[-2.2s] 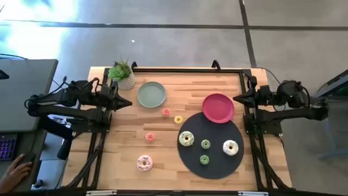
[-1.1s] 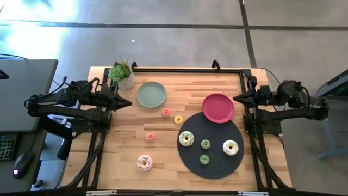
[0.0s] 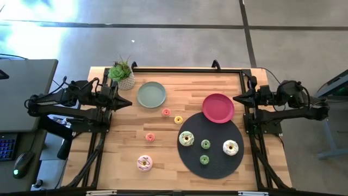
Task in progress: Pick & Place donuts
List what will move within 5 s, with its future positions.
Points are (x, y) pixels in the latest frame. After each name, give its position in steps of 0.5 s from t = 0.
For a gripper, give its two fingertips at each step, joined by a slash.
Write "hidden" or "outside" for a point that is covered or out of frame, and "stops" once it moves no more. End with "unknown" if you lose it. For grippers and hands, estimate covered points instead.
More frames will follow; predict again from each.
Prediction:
large white donut: (231, 148) (231, 148) (231, 148) (231, 148) (231, 148) (231, 148) (231, 148) hidden hidden hidden (217, 102)
robot's left gripper: (133, 104)/(133, 104) (133, 106)/(133, 106) (143, 107)/(143, 110) (147, 106)/(147, 111) stops
robot's right gripper: (233, 99)/(233, 99) (233, 98)/(233, 98) (231, 98)/(231, 98) (214, 120)/(213, 117) (231, 141)/(232, 136) (232, 146)/(233, 140) (231, 148)/(232, 142) (231, 146)/(232, 145) (216, 130)/(217, 129) (216, 103)/(217, 102) (218, 104)/(218, 102)

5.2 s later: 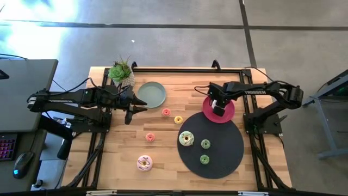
large pale green donut: (186, 138) (186, 138) (186, 138) (186, 139) (186, 140) (186, 139) (201, 117) (207, 110) (210, 109) (212, 108) (213, 107)
robot's left gripper: (147, 104)/(147, 109) (147, 104)/(147, 109) (147, 104)/(147, 109) (147, 105)/(147, 109) (147, 105)/(147, 109) (147, 105)/(147, 109) (147, 105)/(147, 109) (147, 105)/(147, 109) (147, 104)/(147, 109) (147, 105)/(147, 109) (148, 112)/(148, 117)
robot's right gripper: (219, 104)/(220, 102) (217, 101)/(219, 95) (209, 108)/(210, 103) (185, 134)/(184, 127) (187, 137)/(186, 131) (185, 137)/(185, 134) (199, 115)/(199, 114) (216, 103)/(217, 102) (213, 105)/(214, 104) stops

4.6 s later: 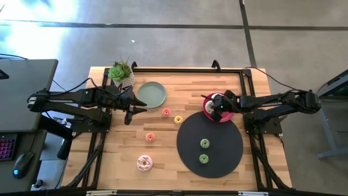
large pink donut: (145, 163) (145, 163) (145, 163) (145, 163) (145, 163) (145, 163) (145, 162) (158, 152) (175, 139) (178, 130) (178, 130)
robot's left gripper: (147, 105)/(147, 110) (149, 114)/(149, 118) (152, 116)/(151, 120) (152, 123)/(151, 128) (149, 150)/(147, 154) (149, 155)/(147, 160) (148, 155)/(145, 162) (153, 154)/(152, 157) (177, 134)/(176, 137) (180, 125)/(180, 128) (179, 126)/(179, 128)
robot's right gripper: (212, 107)/(214, 103) (212, 105)/(214, 101) (213, 108)/(216, 103) (209, 108)/(211, 102) (203, 118)/(205, 112) (199, 120)/(200, 114) (198, 119)/(199, 113) (191, 127)/(190, 119) (192, 137)/(189, 130) (189, 135)/(186, 128) (182, 133)/(180, 128)

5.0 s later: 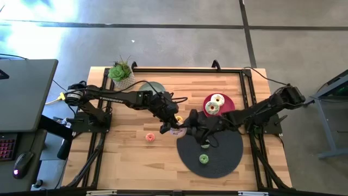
large pink donut: (178, 130) (178, 129) (180, 127) (203, 117) (224, 110) (223, 112) (224, 112) (226, 113) (227, 114) hidden (227, 114)
robot's left gripper: (179, 126)/(179, 128) (179, 125)/(179, 128) (181, 118)/(181, 125) (178, 105)/(178, 114) (177, 105)/(177, 114) (177, 105)/(177, 114) (177, 105)/(177, 114) (176, 105)/(177, 114) (176, 106)/(176, 114) (170, 106)/(170, 115) (152, 100)/(153, 109)
robot's right gripper: (182, 133)/(180, 128) (182, 133)/(181, 131) (184, 130)/(183, 129) (204, 118)/(204, 117) (227, 107)/(228, 107) (228, 108)/(228, 107) (228, 110)/(229, 109) (226, 115)/(228, 111) (222, 118)/(224, 113) (209, 120)/(210, 114) (189, 136)/(188, 130)

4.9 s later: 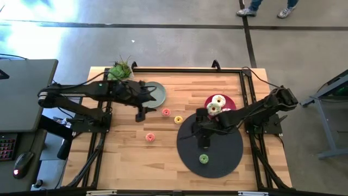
small yellow donut: (178, 120) (178, 120) (178, 120) (178, 119) (177, 119) (177, 119) (176, 120) (170, 114) (158, 103) (153, 97) (154, 98)
robot's left gripper: (156, 100)/(156, 109) (151, 101)/(152, 110) (151, 101)/(152, 110) (151, 101)/(152, 110) (151, 101)/(152, 110) (150, 102)/(151, 110) (151, 102)/(152, 110) (149, 100)/(150, 108) (138, 87)/(141, 96) stops
robot's right gripper: (193, 131)/(192, 125) (180, 126)/(179, 120) (176, 123)/(176, 116) (177, 123)/(177, 116) (174, 123)/(174, 115) (173, 123)/(173, 115) (174, 124)/(174, 117) (173, 123)/(173, 118) (150, 101)/(151, 97) (152, 99)/(153, 95) (152, 100)/(154, 93)

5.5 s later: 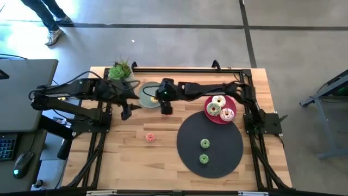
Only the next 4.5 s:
small pink donut: (150, 137) (150, 137) (151, 138) (152, 137) (151, 118) (149, 108) (147, 102) stops
robot's left gripper: (139, 98)/(141, 107) (148, 126)/(147, 133) (150, 131)/(150, 139) (152, 134)/(152, 136) (151, 110)/(151, 110) (145, 100)/(146, 100) (145, 96)/(147, 100) (150, 88)/(153, 92) (154, 83)/(157, 87) (154, 83)/(157, 88)
robot's right gripper: (158, 102)/(158, 94) (177, 98)/(178, 89) (177, 98)/(177, 89) (176, 98)/(177, 89) (176, 98)/(177, 89) (176, 98)/(177, 90) (172, 103)/(172, 95) (169, 111)/(170, 103) (165, 114)/(166, 107) (167, 115)/(167, 110)

